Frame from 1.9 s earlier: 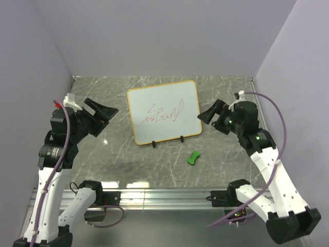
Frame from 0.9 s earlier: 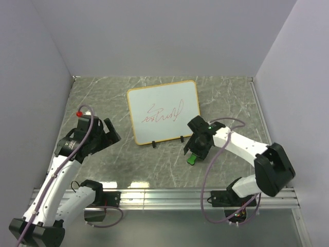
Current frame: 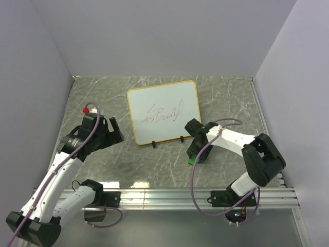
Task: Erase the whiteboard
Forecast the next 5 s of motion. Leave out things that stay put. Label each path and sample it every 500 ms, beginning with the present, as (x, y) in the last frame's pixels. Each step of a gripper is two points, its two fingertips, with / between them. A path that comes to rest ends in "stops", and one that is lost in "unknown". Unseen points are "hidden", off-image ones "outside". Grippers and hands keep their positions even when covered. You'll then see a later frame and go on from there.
green bone-shaped eraser: (194, 157) (194, 156) (192, 149) (190, 140) (181, 123) (169, 108) (145, 111) (166, 108) (178, 102) (149, 106) (183, 96)
robot's left gripper: (105, 143)/(123, 137) (104, 144)/(121, 138) (100, 123)/(118, 116) (111, 97)/(125, 91) (130, 94)/(138, 91) (136, 96)/(138, 96) stops
robot's right gripper: (191, 158)/(199, 162) (193, 156)/(195, 158) (188, 138)/(190, 139) (191, 142)/(194, 142) (190, 130)/(193, 131) (169, 106)/(171, 107) (143, 113)/(146, 113) (168, 111)/(171, 112) (179, 104)/(181, 105) (140, 109)/(143, 110) (185, 94)/(187, 95)

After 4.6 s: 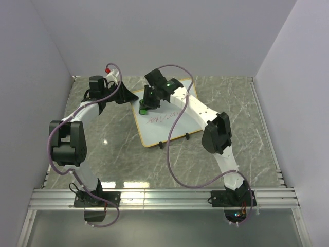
green bone-shaped eraser: (143, 107) (193, 93) (180, 100) (158, 105) (191, 102) (185, 104) (166, 110) (185, 112) (166, 113) (158, 114) (178, 114)
robot's right gripper: (143, 108)/(146, 109) (192, 94)/(195, 95) (176, 99)/(179, 99) (152, 106)/(155, 107) (193, 103)/(195, 104) (186, 105)/(189, 106) (161, 111)/(164, 112) (188, 113)/(191, 114) (165, 113)/(168, 114) (155, 116)/(157, 116) (176, 115)/(178, 115)

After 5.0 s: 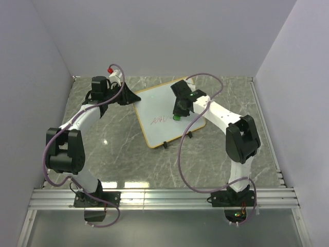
yellow-framed whiteboard: (169, 112) (173, 109) (172, 106) (172, 106) (168, 107) (163, 111) (161, 114) (158, 117) stops
green bone-shaped eraser: (178, 114) (155, 123) (172, 123) (158, 115) (173, 115) (186, 116) (196, 117) (201, 127) (200, 134) stops
robot's left gripper: (139, 99)/(140, 99) (139, 99)/(141, 99) (141, 102)/(142, 102) (141, 102)/(142, 102) (138, 101)/(140, 101) (134, 108)/(135, 108) (130, 115)/(131, 115) (122, 120)/(129, 120) (118, 115)/(128, 115) (105, 106)/(122, 103) (95, 104)/(112, 99)
robot's right gripper: (176, 115)/(178, 115) (138, 127)/(141, 126) (174, 124)/(177, 124) (159, 116)/(161, 116) (171, 116)/(174, 117) (186, 117)/(188, 118) (195, 118)/(198, 119) (201, 128)/(204, 129) (197, 138)/(212, 144) (197, 107)/(212, 113) (211, 106)/(223, 109)

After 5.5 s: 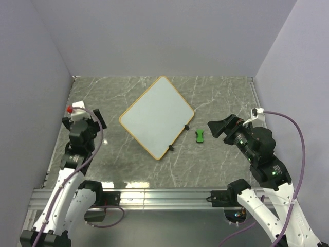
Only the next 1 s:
robot's left gripper: (79, 120)/(99, 115) (88, 126)/(105, 122) (95, 118)/(111, 115)

